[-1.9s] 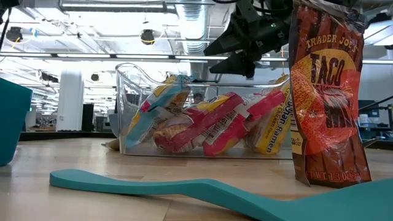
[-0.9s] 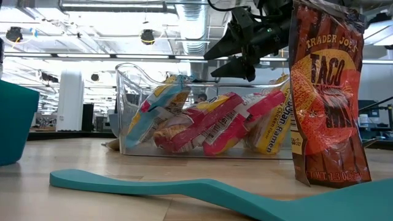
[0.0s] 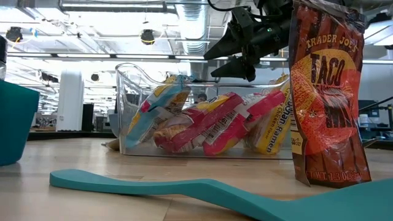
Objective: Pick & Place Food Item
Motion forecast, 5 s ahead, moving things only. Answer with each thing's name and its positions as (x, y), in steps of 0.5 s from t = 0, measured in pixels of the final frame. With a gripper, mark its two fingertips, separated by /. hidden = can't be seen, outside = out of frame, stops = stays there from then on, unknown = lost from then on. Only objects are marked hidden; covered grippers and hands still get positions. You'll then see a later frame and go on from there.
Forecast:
robot's left gripper: outside outside outside outside (1, 3)/outside outside (100, 25)/(105, 5) (121, 42)/(125, 25) (148, 13)/outside (150, 17)/outside (150, 17)/outside
robot's right gripper: (205, 58)/(212, 73) (205, 58)/(212, 73) (205, 57)/(212, 73) (205, 57)/(212, 73) (205, 57)/(212, 73) (205, 57)/(211, 73) (205, 55)/(210, 72) (205, 53)/(210, 70) (206, 53)/(210, 70) (220, 40)/(222, 59) (266, 20)/(264, 48)

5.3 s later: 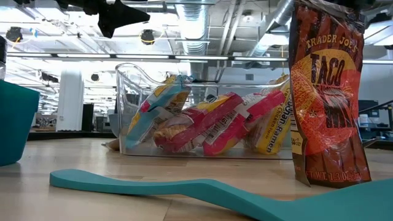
robot's right gripper: (299, 20)/(297, 53) (363, 59)/(372, 84) outside outside outside outside outside outside outside outside outside

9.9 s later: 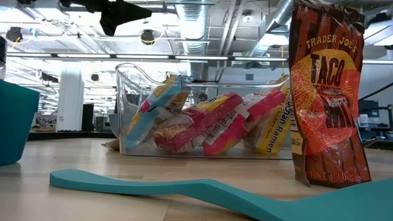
yellow-labelled food can: hidden hidden (392, 61) (375, 23) (342, 8) (288, 12) (244, 21) (217, 25) (202, 22) (201, 20) (204, 19)
robot's left gripper: (152, 13)/outside (152, 13)/outside (152, 13)/outside (152, 13)/outside (152, 13)/outside (152, 13)/outside (152, 13)/outside (152, 13)/outside (153, 20)/(152, 4) (161, 19)/(160, 2) (174, 22)/outside
robot's right gripper: outside outside outside (346, 38)/(356, 43) (307, 27)/(315, 32) (258, 19)/(264, 26) (225, 22)/(230, 29) (205, 39)/(210, 45) (188, 21)/(192, 34) (192, 21)/(194, 34) (193, 17)/(195, 32)

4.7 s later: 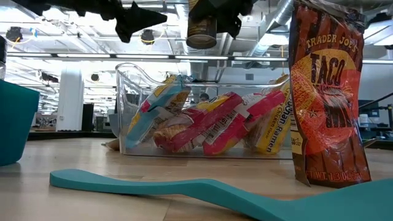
yellow-labelled food can: (203, 20) (204, 18) (206, 20) (206, 20) (206, 20) (208, 21) (211, 23) (213, 26) stops
robot's left gripper: (167, 18)/outside (179, 13)/outside (197, 15)/outside (202, 13)/outside (204, 14)/outside (215, 15)/outside (216, 18)/outside (216, 22)/outside (216, 20)/outside stops
robot's right gripper: (192, 19)/(194, 33) (194, 16)/(196, 32) (196, 17)/(197, 33) (196, 18)/(197, 34) (195, 17)/(197, 33) (197, 19)/(198, 35) (201, 25)/(202, 40) (203, 27)/(204, 42) stops

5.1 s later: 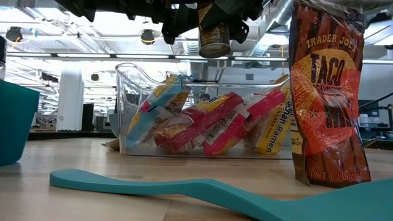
yellow-labelled food can: (213, 28) (213, 28) (213, 28) (213, 30) (214, 31) (215, 32) (214, 32) (214, 31) (213, 32) (212, 30) (196, 23)
robot's left gripper: (216, 18)/outside (216, 17)/outside (216, 18)/outside (216, 18)/outside (216, 19)/(218, 1) (216, 20)/(218, 2) (216, 21)/(218, 3) (215, 21)/(218, 3) (215, 21)/(218, 4) (216, 22)/(218, 4) (201, 13)/outside
robot's right gripper: (204, 27)/(204, 42) (204, 27)/(204, 42) (204, 28)/(204, 44) (206, 27)/(205, 45) (212, 38)/(212, 54) (215, 40)/(214, 56) (213, 37)/(212, 53) (213, 37)/(212, 54) (214, 40)/(212, 57) (234, 45)/(229, 60) (241, 40)/(238, 54)

